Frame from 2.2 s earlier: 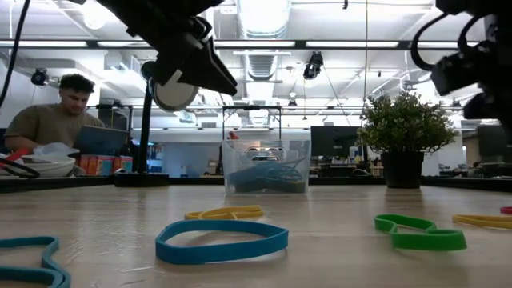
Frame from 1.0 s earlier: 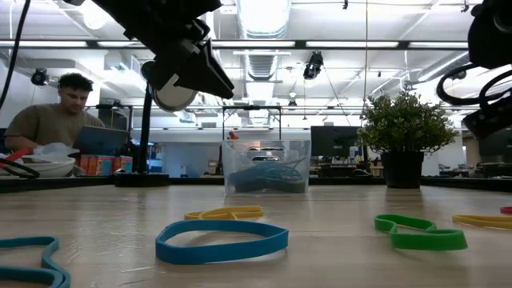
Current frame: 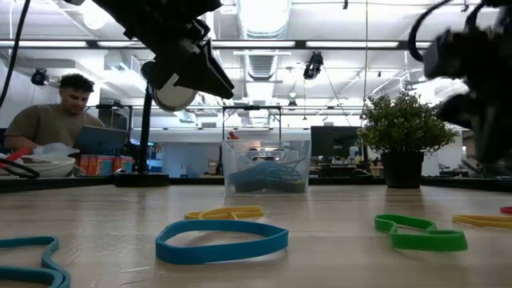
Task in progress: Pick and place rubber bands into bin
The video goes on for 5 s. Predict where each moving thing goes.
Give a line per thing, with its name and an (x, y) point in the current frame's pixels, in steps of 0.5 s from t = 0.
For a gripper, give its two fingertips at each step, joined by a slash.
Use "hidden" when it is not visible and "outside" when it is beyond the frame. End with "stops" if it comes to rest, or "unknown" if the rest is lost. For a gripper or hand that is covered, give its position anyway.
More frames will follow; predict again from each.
thin dark rubber band: (492, 174) (398, 126) (358, 90) (322, 94) (286, 94) (276, 116) (261, 144) (266, 163) stops
robot's left gripper: (230, 88)/(230, 95) (230, 88)/(230, 95) (230, 89)/(229, 96) (207, 100)/(206, 106) (185, 105)/(180, 108) (182, 107)/(176, 109) (176, 116)/(169, 120) (178, 115)/(172, 118) (158, 129)/(148, 130) (24, 157)/outside outside
robot's right gripper: (489, 162)/(489, 162) (392, 80)/(392, 80) (345, 56)/(345, 56) (306, 53)/(306, 53) (279, 47)/(279, 46) (268, 76)/(268, 76) (261, 127)/(261, 127) (264, 130)/(264, 130) (270, 114)/(267, 111) (305, 44)/(298, 45) (330, 68)/(322, 69)

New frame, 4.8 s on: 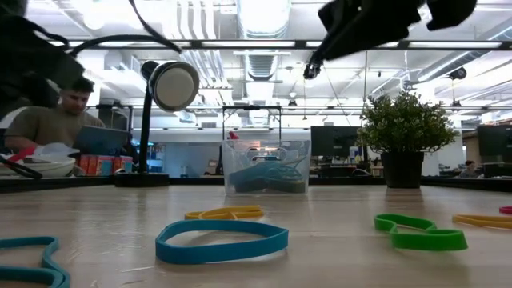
thick black rubber band: hidden hidden hidden hidden hidden hidden (2, 148) (114, 113) (225, 77) (262, 101) (275, 135)
robot's left gripper: outside outside outside outside outside outside outside (162, 36)/(162, 36) (225, 25)/(225, 25) (252, 63)/(252, 63) (263, 115)/(263, 115)
robot's right gripper: (326, 58)/(317, 59) (338, 76)/(329, 77) (341, 83)/(333, 84) (336, 78)/(329, 79) (334, 76)/(327, 77) (334, 76)/(328, 77) (336, 80)/(330, 81) (341, 85)/(335, 86) stops

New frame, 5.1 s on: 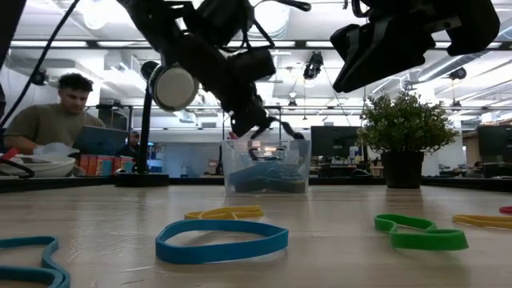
thick black rubber band: (275, 141) (275, 144) (272, 150) (269, 158) (266, 163) stops
green rubber band: (419, 233) (419, 233) (419, 233) (419, 233) (419, 233) (419, 233) (419, 233) (419, 231) (419, 229) (429, 222) (334, 126)
robot's left gripper: (265, 123)/(265, 123) (264, 121)/(264, 121) (258, 121)/(260, 127) (249, 106)/(249, 110) (248, 96)/(247, 96) (211, 91)/(195, 87) (182, 115)/(164, 114) (182, 100)/(165, 97) (182, 93)/(166, 89) stops
robot's right gripper: (343, 90)/(338, 90) (343, 91)/(338, 91) (343, 91)/(338, 91) (344, 92)/(339, 93) (354, 97)/(348, 98) (388, 95)/(377, 100) (392, 179)/(378, 182) (394, 191)/(379, 193) (403, 218)/(379, 219) (388, 219)/(387, 219) (304, 107)/(304, 107)

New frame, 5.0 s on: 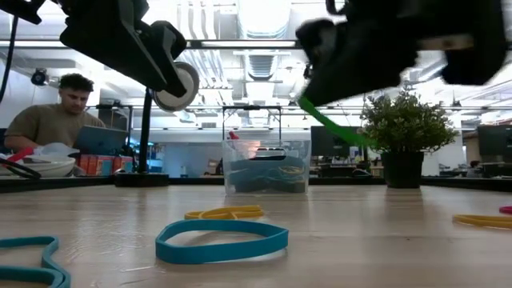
green rubber band: (334, 126) (272, 100) (265, 126) (260, 141) (259, 155) stops
robot's left gripper: (182, 94)/(165, 89) (182, 94)/(165, 89) (182, 94)/(165, 90) (182, 95)/(165, 90) (186, 95)/(171, 90) (231, 122)/(214, 123) (250, 160)/(233, 159) (240, 192)/(224, 197) (234, 208)/(214, 217) (233, 208)/(223, 213) (233, 209)/(223, 213)
robot's right gripper: (304, 107)/(304, 107) (267, 88)/(267, 88) (263, 114)/(263, 114) (261, 124)/(262, 123) (260, 115)/(259, 112) (296, 91)/(286, 92) (343, 117)/(332, 118) (358, 125)/(349, 126) stops

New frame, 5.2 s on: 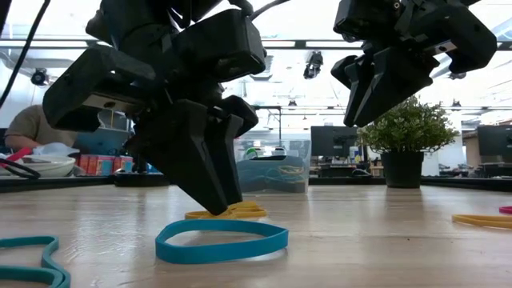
yellow rubber band: (227, 212) (230, 207) (222, 211) (228, 184) (254, 122) (271, 92) (269, 112) (267, 132) (268, 155) stops
robot's left gripper: (231, 211)/(220, 216) (245, 216)/(228, 224) (234, 224)/(222, 231) (216, 213)/(215, 213) (257, 86)/(257, 86) (268, 91)/(268, 91) (266, 102)/(266, 102) (265, 112)/(266, 115) (264, 109)/(266, 114) (233, 46)/(229, 46) (212, 50)/(203, 48)
robot's right gripper: (357, 125)/(349, 125) (356, 124)/(348, 125) (355, 123)/(347, 124) (355, 123)/(348, 124) (356, 116)/(349, 117) (355, 115)/(349, 116) (355, 115)/(349, 116) (355, 115)/(349, 116) (360, 122)/(354, 123) (406, 131)/(396, 133) outside/(494, 145)

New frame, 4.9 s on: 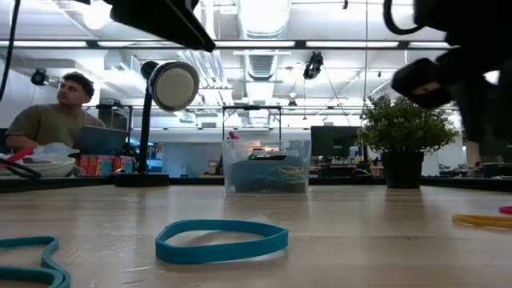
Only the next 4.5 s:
yellow rubber band: (486, 221) (486, 221) (486, 221) (486, 221) (486, 221) (476, 205) (420, 129) (322, 77) (301, 93) (280, 110)
robot's left gripper: (213, 49)/(204, 47) (213, 48)/(204, 47) (213, 49)/(204, 47) (212, 52)/(202, 51) (211, 54)/(201, 53) (210, 57)/(199, 57) (208, 59)/(198, 59) (208, 59)/(197, 59) (197, 69)/(186, 70) (197, 69)/(186, 69)
robot's right gripper: (495, 136)/(476, 139) outside/(493, 162) outside/(492, 185) outside/(508, 233) outside outside (413, 108)/(412, 108) (312, 48)/(312, 48) (288, 77)/(288, 77) (273, 96)/(273, 96)

